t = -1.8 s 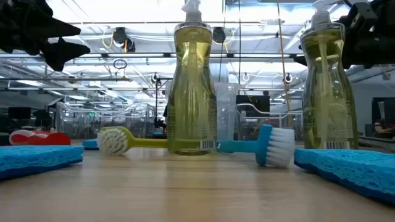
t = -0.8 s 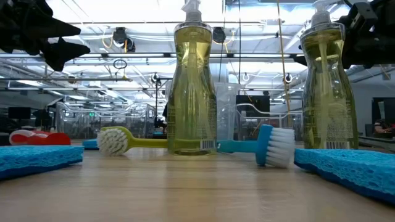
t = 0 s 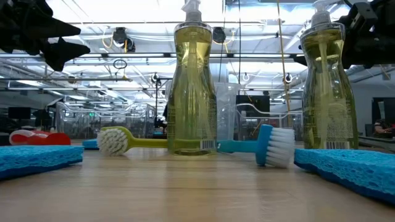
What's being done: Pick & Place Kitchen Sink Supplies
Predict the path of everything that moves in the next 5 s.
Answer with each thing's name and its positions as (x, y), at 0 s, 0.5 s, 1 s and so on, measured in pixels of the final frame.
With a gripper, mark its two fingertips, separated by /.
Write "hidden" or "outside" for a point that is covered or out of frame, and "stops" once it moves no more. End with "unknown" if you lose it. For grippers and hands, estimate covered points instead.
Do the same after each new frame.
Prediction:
robot's left gripper: (91, 50)/(80, 33) (91, 50)/(80, 33) (91, 50)/(80, 33) (92, 45)/(81, 26) (92, 42)/(82, 23) (92, 43)/(82, 22) (92, 43)/(82, 22) (92, 43)/(82, 22) (92, 43)/(82, 22) (92, 44)/(83, 23) (93, 45)/(85, 25)
robot's right gripper: (298, 49)/(294, 59) (295, 52)/(293, 61) (295, 52)/(293, 61) (301, 14)/(296, 25) outside/(305, 7) outside/(304, 4) outside/(305, 1) outside outside/(323, 18) (340, 27)/(320, 52) (327, 18)/(304, 43)

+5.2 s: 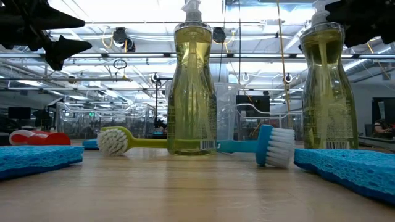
yellow dish soap bottle: (328, 83) (327, 83) (344, 83) (352, 83) (353, 83) (353, 83) (354, 83) (349, 78) (338, 50) (313, 24) (285, 15)
robot's left gripper: (93, 45)/(85, 25) (93, 45)/(85, 25) (93, 45)/(84, 24) (93, 45)/(84, 24) (93, 45)/(84, 24) (93, 45)/(84, 24) (93, 45)/(84, 24) (93, 45)/(85, 24) (93, 45)/(84, 24) (92, 23)/outside (91, 14)/outside
robot's right gripper: (325, 21)/(301, 47) (317, 13)/(295, 42) (323, 2)/(299, 35) outside/(299, 32) outside/(299, 32) (321, 1)/(299, 33) (316, 8)/(302, 26) (312, 6)/(303, 17) outside outside outside

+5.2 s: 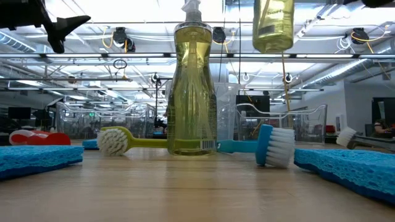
yellow dish soap bottle: (274, 11) (262, 14) (251, 16) (239, 18) (239, 26) (239, 28) (233, 31) (229, 30) (225, 28) (225, 30) (222, 37)
robot's left gripper: (91, 16)/outside outside outside outside (220, 6)/outside (220, 10)/outside (228, 19)/outside (232, 10)/outside (232, 11)/outside (233, 9)/outside (230, 19)/(235, 5)

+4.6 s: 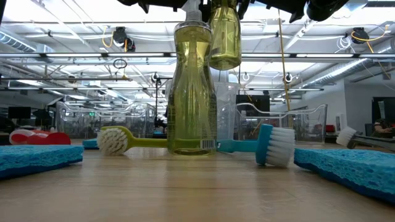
yellow dish soap bottle: (225, 30) (221, 38) (208, 41) (203, 54) (199, 67) (194, 80) (193, 90) (192, 99) (192, 105) stops
robot's left gripper: (233, 10)/outside (228, 21)/(234, 8) (215, 22)/(221, 12) (196, 35)/(206, 29) (196, 58)/(207, 55) (192, 72)/(203, 71) (192, 78)/(203, 77) (189, 83)/(201, 83) (188, 84)/(202, 84) (187, 85)/(200, 86) (186, 83)/(200, 87)
robot's right gripper: outside outside outside outside/(239, 2) stops

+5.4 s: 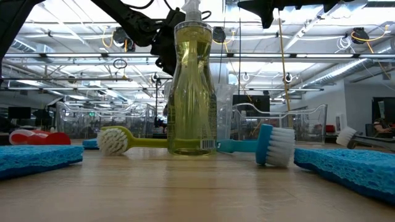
tall translucent plastic container: (200, 114) (199, 114) (197, 114) (195, 114) stops
robot's left gripper: (181, 77)/(195, 84) (183, 72)/(195, 82) (183, 70)/(195, 81) (181, 69)/(193, 81) (177, 66)/(191, 80) (179, 65)/(191, 80) (179, 60)/(192, 77) (178, 44)/(188, 64) (166, 12)/(183, 28) outside outside

